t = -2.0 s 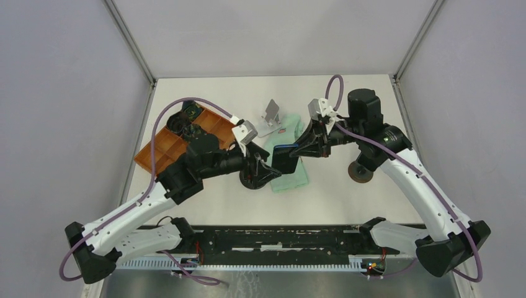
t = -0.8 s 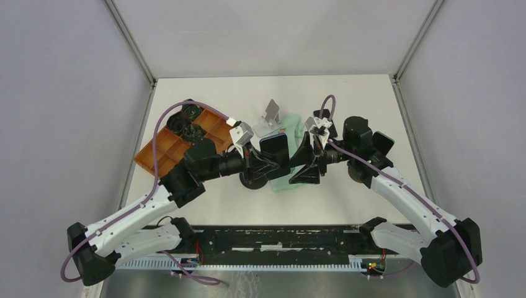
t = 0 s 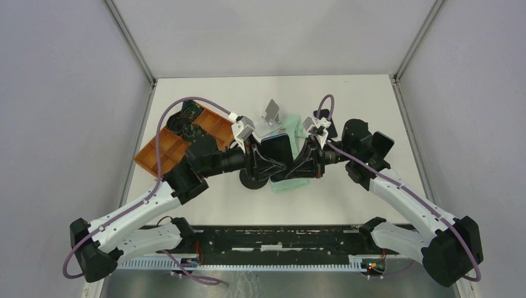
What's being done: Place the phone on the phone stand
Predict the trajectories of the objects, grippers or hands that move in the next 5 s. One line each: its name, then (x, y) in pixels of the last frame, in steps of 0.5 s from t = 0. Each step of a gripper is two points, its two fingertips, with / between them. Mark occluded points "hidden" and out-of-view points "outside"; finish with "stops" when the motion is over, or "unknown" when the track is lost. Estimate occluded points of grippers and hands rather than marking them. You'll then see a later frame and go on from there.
blue-edged phone: (278, 156) (279, 160) (280, 164) (268, 167) (251, 165) (239, 172) (235, 172) (236, 170) (241, 168) (247, 165) (252, 166)
robot's left gripper: (282, 157)/(286, 166) (282, 151)/(286, 161) (281, 154)/(283, 158) (277, 159)/(277, 159) (241, 159)/(242, 160) (234, 168)/(234, 168) (234, 164)/(234, 165) (234, 164)/(234, 164) (241, 162)/(242, 162) (246, 159)/(246, 160) (255, 160)/(255, 161)
robot's right gripper: (285, 175)/(285, 174) (285, 176)/(285, 176) (285, 180)/(285, 179) (286, 176)/(284, 164) (281, 168)/(282, 150) (274, 167)/(277, 151) (267, 167)/(271, 154) (261, 155)/(264, 150) (264, 152)/(268, 146) (265, 150)/(267, 147) (265, 150)/(266, 149)

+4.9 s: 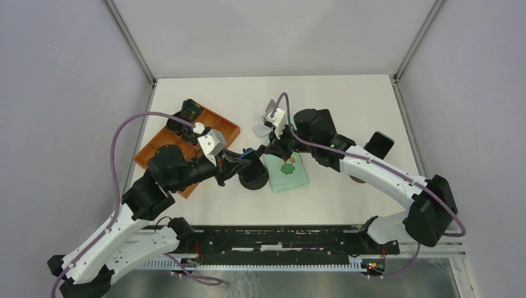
blue-edged phone: (251, 165) (253, 167) (256, 168) (266, 170) (272, 169) (272, 168) (272, 168) (272, 169) (272, 169) stops
robot's left gripper: (252, 159)/(252, 160) (252, 162)/(252, 162) (245, 162)/(246, 162) (272, 165)/(272, 165) (276, 163)/(276, 163) (277, 164)/(277, 164) (276, 163)/(276, 163) (276, 164)/(276, 164) (276, 163)/(276, 164) (275, 162)/(275, 163) (271, 161)/(271, 161)

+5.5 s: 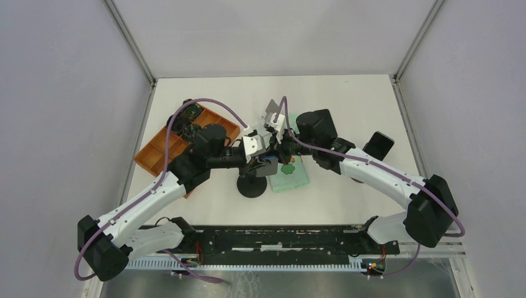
blue-edged phone: (266, 165) (260, 165) (258, 163) (258, 163) (257, 163) (257, 163) (255, 162) (253, 160) (253, 159) stops
black round-base phone stand: (252, 175) (250, 172) (252, 170) (253, 170) (253, 170) (253, 170) (253, 169) (252, 167) stops
robot's left gripper: (270, 160)/(270, 161) (263, 160)/(263, 160) (261, 157)/(261, 158) (259, 157)/(259, 157) (258, 156)/(258, 156) (257, 155)/(257, 156) (255, 153)/(255, 154) (252, 151)/(253, 151) (252, 150)/(252, 150) stops

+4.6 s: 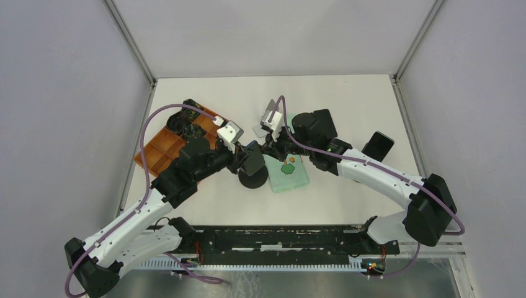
blue-edged phone: (253, 158) (251, 156) (251, 154) (251, 151) (251, 151) (251, 150) (252, 149) (246, 148) (235, 146) (233, 146) (233, 150)
black round-base phone stand: (252, 165) (252, 164) (252, 163) (253, 161) (253, 161) (251, 160) (251, 159) (245, 157) (233, 155) (230, 156) (229, 160)
robot's left gripper: (251, 149)/(251, 149) (249, 146)/(250, 147) (248, 144)/(249, 144) (248, 142)/(248, 142) (247, 140)/(248, 140) (248, 140)/(248, 140) (250, 139)/(250, 139) (249, 140)/(249, 140) (230, 134)/(231, 134) (232, 136)/(232, 136) (233, 141)/(234, 141)
robot's right gripper: (263, 147)/(263, 146) (263, 145)/(263, 144) (263, 143)/(263, 143) (262, 140)/(263, 140) (262, 139)/(263, 139) (262, 140)/(263, 139) (263, 139)/(264, 138) (262, 141)/(262, 141) (279, 134)/(282, 131) (281, 156)/(287, 140) (295, 179)/(296, 159)

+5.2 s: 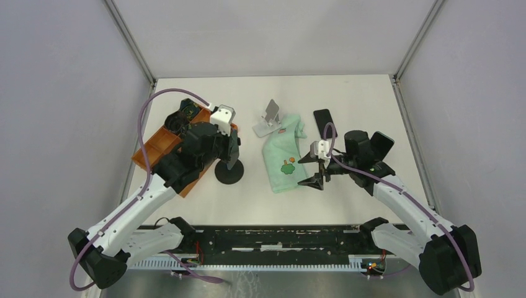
blue-edged phone: (233, 151) (239, 135) (244, 119) (247, 103) (247, 90) (246, 82) stops
black round-base phone stand: (229, 161) (236, 148) (242, 134) (247, 119) (246, 105) (243, 97) stops
robot's left gripper: (234, 141)/(235, 141) (245, 131)/(245, 131) (247, 113)/(248, 113) (247, 91)/(247, 92) (246, 79)/(246, 79) (243, 69)/(250, 71) (233, 59)/(252, 63) (218, 80)/(240, 88) (212, 123)/(233, 131) (206, 127)/(228, 134) (206, 128)/(227, 135)
robot's right gripper: (298, 182)/(298, 162) (300, 183)/(300, 162) (300, 182)/(301, 161) (301, 182)/(301, 161) (301, 182)/(301, 161) (301, 182)/(301, 161) (302, 180)/(302, 159) (307, 176)/(309, 155) (310, 174)/(313, 153) (308, 147)/(313, 125) (303, 135)/(309, 114)

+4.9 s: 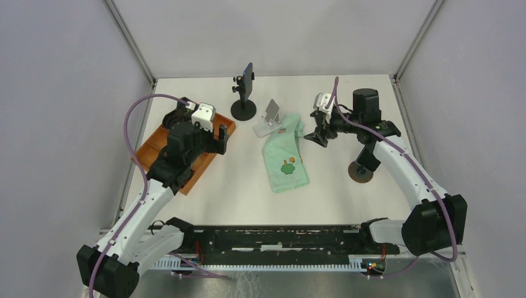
silver folding phone stand: (268, 119) (268, 119) (268, 119) (268, 119) (268, 119) (268, 119) (268, 120) (264, 126) (258, 143) (251, 160) (249, 170)
robot's right gripper: (304, 137)/(310, 115) (297, 128)/(304, 108) (293, 123)/(301, 105) (289, 121)/(301, 109) (277, 108)/(285, 104) (274, 104)/(281, 102) (277, 106)/(280, 106) (276, 109)/(276, 109) (269, 124)/(269, 124) (254, 151)/(254, 150) (254, 155)/(257, 144)

